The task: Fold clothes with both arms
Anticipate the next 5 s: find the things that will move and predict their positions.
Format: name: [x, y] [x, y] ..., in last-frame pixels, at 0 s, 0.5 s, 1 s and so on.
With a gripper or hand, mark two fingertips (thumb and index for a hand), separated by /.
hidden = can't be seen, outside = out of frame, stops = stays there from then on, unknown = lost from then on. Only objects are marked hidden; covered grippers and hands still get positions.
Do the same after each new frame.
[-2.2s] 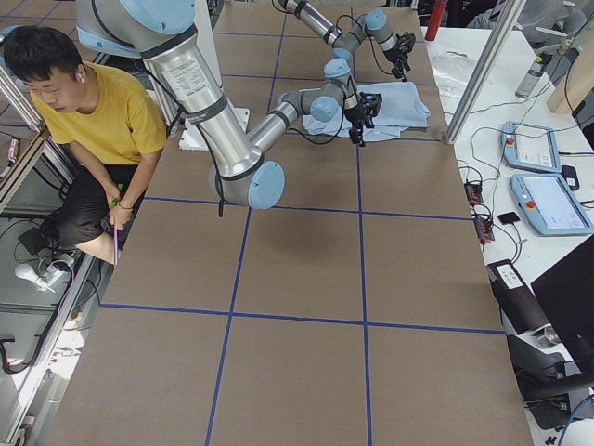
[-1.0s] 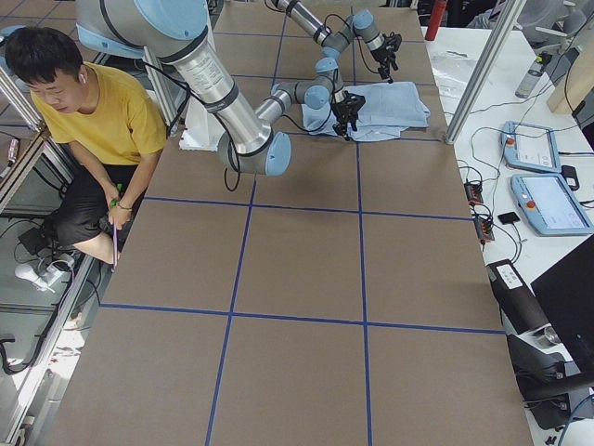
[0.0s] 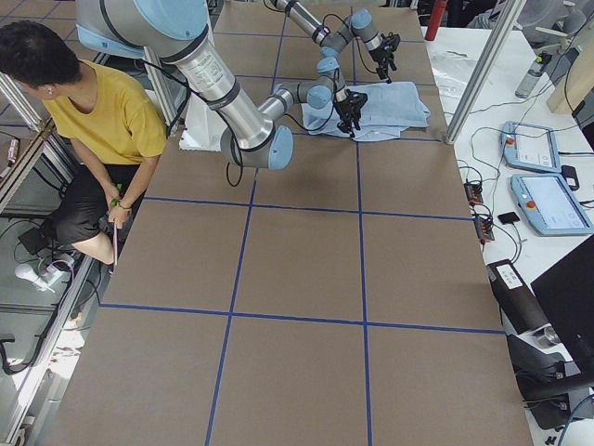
light blue shirt: [366, 111] [366, 111] [366, 111] [364, 112] [361, 118] [357, 125] [355, 130] stops
robot's right gripper: [358, 131]/[353, 137] [356, 133]/[353, 138] [354, 136]/[354, 136] [353, 135]/[353, 135] [340, 152]/[340, 152] [338, 145]/[337, 147] [339, 121]/[334, 133] [326, 113]/[327, 124] [328, 103]/[331, 117] [316, 117]/[321, 127] [312, 128]/[319, 133]

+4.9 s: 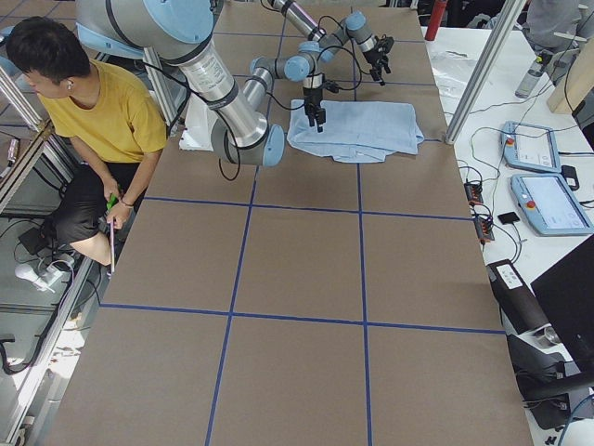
robot's left gripper: [389, 74]/[383, 85] [389, 74]/[383, 86] [389, 74]/[383, 86] [389, 74]/[383, 86] [388, 76]/[382, 87] [386, 76]/[381, 87] [382, 76]/[376, 86] [348, 78]/[343, 84] [305, 92]/[302, 98] [294, 99]/[293, 106] [294, 103]/[293, 110]
robot's right gripper: [312, 127]/[320, 132] [307, 131]/[312, 134] [303, 133]/[307, 135] [304, 135]/[304, 135] [305, 149]/[305, 149] [294, 157]/[295, 158] [307, 140]/[310, 150] [314, 123]/[314, 139] [315, 126]/[313, 145] stops

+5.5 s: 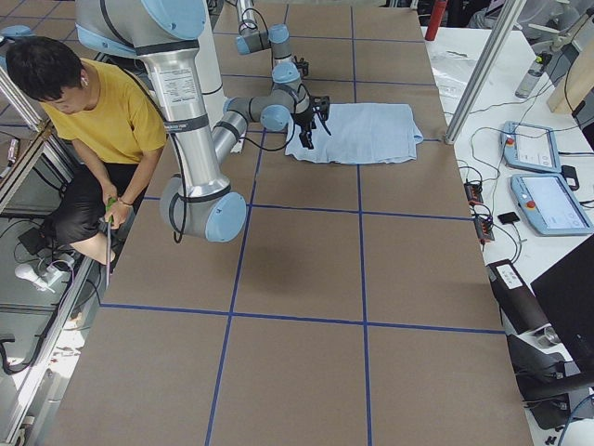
light blue shirt: [353, 133] [353, 133] [353, 133] [353, 133] [353, 133] [353, 133] [353, 133] [353, 133] [348, 132] [334, 131] [320, 130]
hand on the right: [106, 220]/[113, 229] [101, 190]/[99, 197] [97, 160]/[85, 165] [95, 137]/[76, 140] [98, 129]/[81, 134] [101, 122]/[86, 128] [97, 125]/[82, 129] [85, 136]/[70, 138] [79, 141]/[63, 142] [86, 135]/[65, 137] [92, 129]/[67, 133]
robot's left gripper: [294, 107]/[293, 110] [294, 108]/[293, 110] [293, 109]/[293, 109] [294, 108]/[294, 108] [293, 108]/[293, 108] [293, 108]/[293, 108] [293, 108]/[293, 108] [293, 108]/[293, 108] [292, 105]/[292, 106] [286, 95]/[286, 95] [262, 79]/[262, 79]
robot's right gripper: [314, 130]/[312, 148] [311, 130]/[308, 148] [295, 132]/[285, 147] [291, 132]/[278, 143] [294, 133]/[280, 142] [295, 133]/[282, 142] [293, 137]/[286, 142] [291, 139]/[290, 139] [294, 137]/[294, 137] [283, 127]/[282, 127] [261, 111]/[260, 111]

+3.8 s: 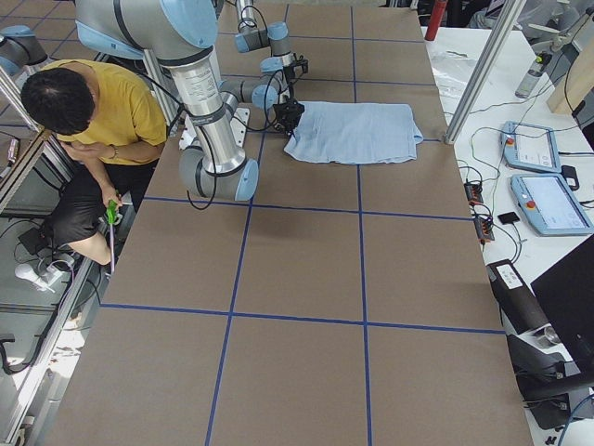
light blue shirt: [353, 133] [339, 132] [324, 130] [310, 129] [319, 130] [328, 130] [336, 130] stops
hand on the right: [77, 143]/[62, 144] [84, 137]/[64, 139] [90, 131]/[66, 134] [96, 125]/[69, 129] [96, 124]/[69, 127] [94, 122]/[70, 124] [93, 121]/[71, 123] stops
robot's left gripper: [293, 107]/[293, 107] [290, 98]/[290, 98] [268, 85]/[268, 85] [262, 78]/[262, 78] [292, 80]/[292, 80] [335, 82]/[335, 82] [357, 95]/[358, 95] [362, 97]/[361, 101] [360, 86]/[357, 97] [359, 84]/[354, 94] [352, 75]/[345, 84]
robot's right gripper: [292, 138]/[292, 138] [291, 132]/[290, 132] [265, 115]/[264, 115] [268, 108]/[267, 108] [298, 108]/[298, 108] [328, 111]/[328, 111] [352, 120]/[352, 121] [367, 121]/[364, 126] [374, 112]/[366, 126] [368, 116]/[361, 130] [371, 133]/[367, 148]

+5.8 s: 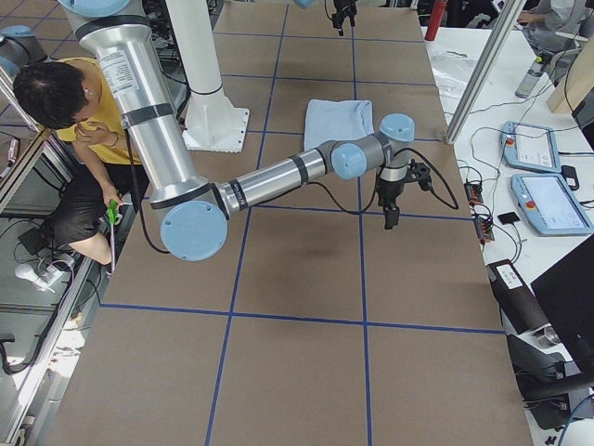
hand on the right: [93, 124]/[76, 127] [94, 126]/[78, 129] [95, 127]/[79, 130] [93, 127]/[78, 130] [92, 126]/[77, 129] [92, 127]/[77, 130] [92, 127]/[77, 131] [93, 125]/[79, 129] [95, 122]/[81, 127] [97, 119]/[83, 125] [106, 174]/[104, 180]
robot's left gripper: [352, 29]/[342, 37] [349, 10]/[340, 19] outside/[338, 3] outside outside outside outside outside stops
robot's right gripper: [381, 205]/[388, 226] [351, 269]/[357, 298] [323, 297]/[324, 330] [317, 287]/[317, 319] [313, 284]/[313, 317] [313, 284]/[314, 316] [315, 283]/[316, 315] stops

